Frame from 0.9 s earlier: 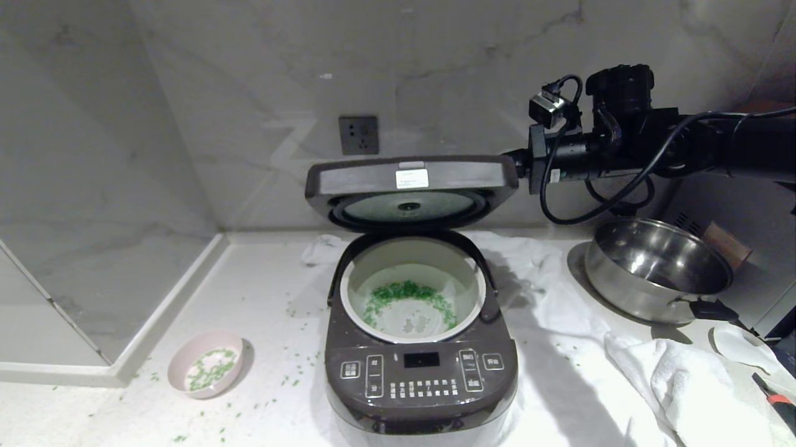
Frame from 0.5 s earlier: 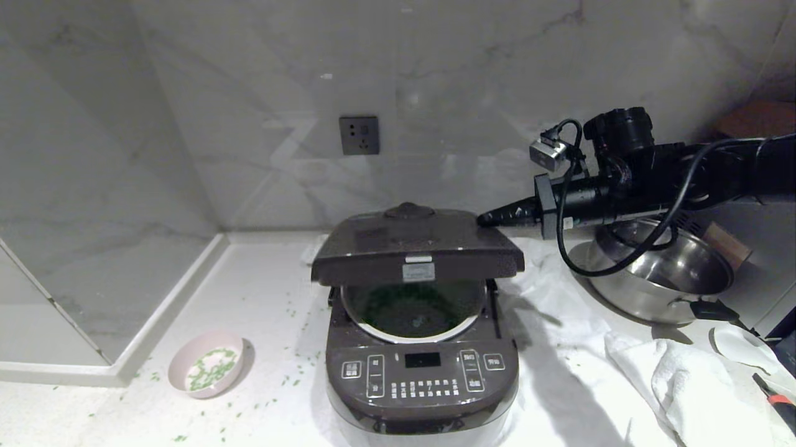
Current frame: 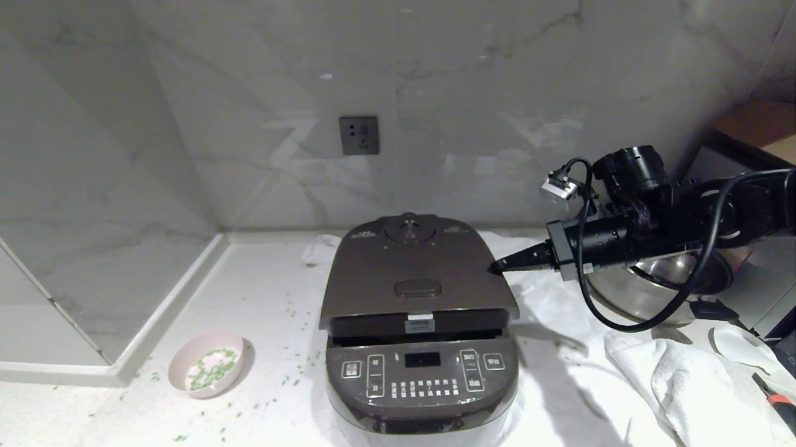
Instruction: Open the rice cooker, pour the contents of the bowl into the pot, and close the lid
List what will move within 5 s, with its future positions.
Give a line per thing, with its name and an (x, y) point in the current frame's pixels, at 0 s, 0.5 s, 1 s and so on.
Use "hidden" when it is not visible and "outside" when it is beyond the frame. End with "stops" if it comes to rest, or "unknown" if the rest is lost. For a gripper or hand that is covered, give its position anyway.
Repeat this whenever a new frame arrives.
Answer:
robot's right gripper: (511, 265) (512, 279) (507, 285) (506, 292) (511, 273) (507, 265) (494, 277) (506, 296) (506, 332) (493, 357) (493, 359)

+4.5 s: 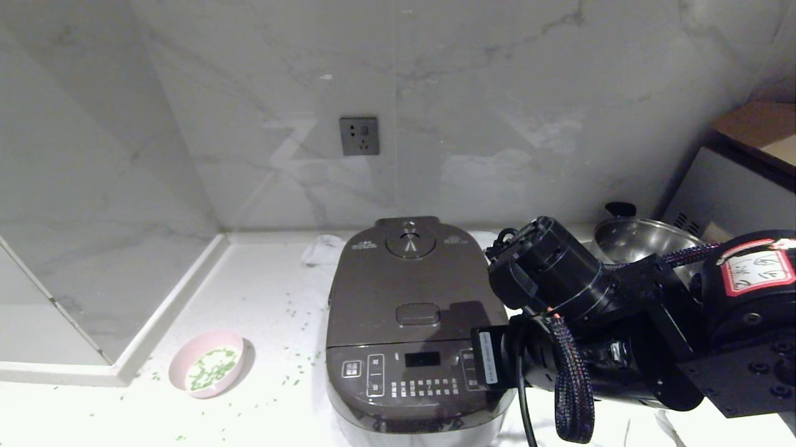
robot's right gripper: (493, 357) (494, 360) (492, 369) (506, 327) (565, 269) outside outside outside outside outside outside

